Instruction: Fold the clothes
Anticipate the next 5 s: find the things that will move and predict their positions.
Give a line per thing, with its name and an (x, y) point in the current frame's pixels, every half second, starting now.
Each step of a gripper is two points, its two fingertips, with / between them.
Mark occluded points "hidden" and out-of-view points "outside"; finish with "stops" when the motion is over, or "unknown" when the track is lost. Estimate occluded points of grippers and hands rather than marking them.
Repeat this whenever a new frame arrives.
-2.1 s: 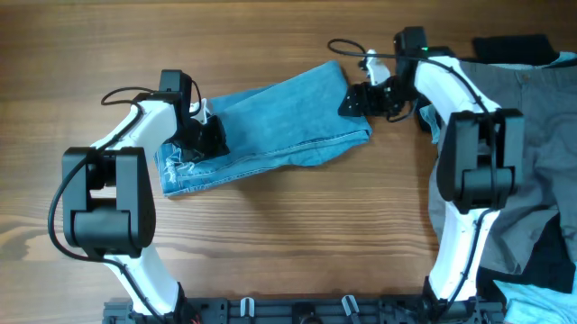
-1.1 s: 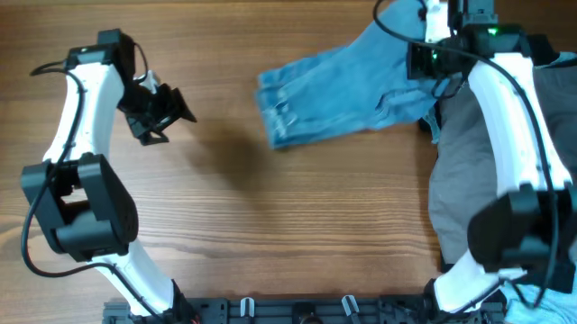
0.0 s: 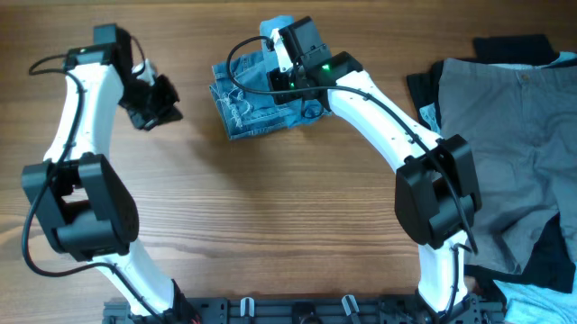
blue denim jeans: (270, 86) (271, 88) (269, 89) (264, 90) (266, 91) (266, 93) (269, 96) (267, 97) (263, 97) (248, 96) (233, 94)
robot's left gripper: (181, 117)/(182, 116) (208, 105)/(208, 105) (227, 111)/(227, 111) (229, 110)/(229, 110) (226, 118)/(229, 115) (199, 92)/(199, 92) (242, 102)/(243, 102) (232, 110)/(238, 107) (179, 109)/(208, 88) (220, 118)/(242, 104) (239, 120)/(240, 120)
robot's right gripper: (275, 84)/(277, 83) (279, 94)/(281, 93) (270, 92)/(272, 92) (209, 111)/(243, 95) (276, 70)/(276, 69) (277, 119)/(278, 119) (275, 122)/(276, 122) (274, 124)/(275, 124) (274, 124)/(275, 124) (274, 124)/(274, 124) (277, 131)/(277, 131)

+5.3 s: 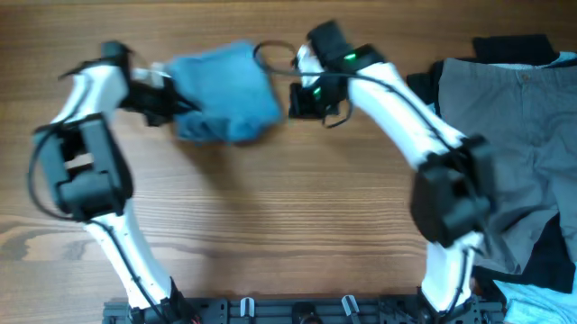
blue denim jeans: (224, 94) (188, 84) (153, 75) (120, 66) stops
robot's left gripper: (189, 108)/(191, 107) (97, 74)/(97, 72) (111, 114)/(121, 77) (68, 100)/(90, 69) (47, 75)/(122, 84) (65, 111)/(136, 118) stops
robot's right gripper: (292, 112)/(292, 112) (302, 102)/(303, 101) (307, 109)/(307, 109) (312, 108)/(312, 108) (402, 85)/(425, 80) (437, 148)/(501, 129) (433, 168)/(498, 154) (420, 130)/(485, 110) (404, 175)/(459, 159) (387, 175)/(435, 160) (387, 175)/(435, 160)

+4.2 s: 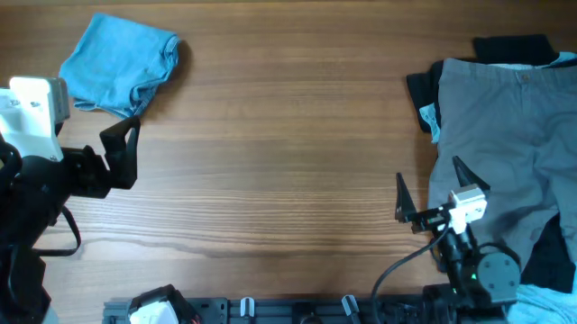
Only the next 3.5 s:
robot's left gripper: (67, 113)/(137, 120) (67, 113)/(137, 120) (67, 113)/(137, 120) (75, 123)/(143, 129) (125, 123)/(186, 143) (164, 157)/(215, 178) (177, 168)/(223, 186) (177, 168)/(223, 186)
robot's right gripper: (398, 172)/(452, 156) (387, 175)/(435, 160) stops

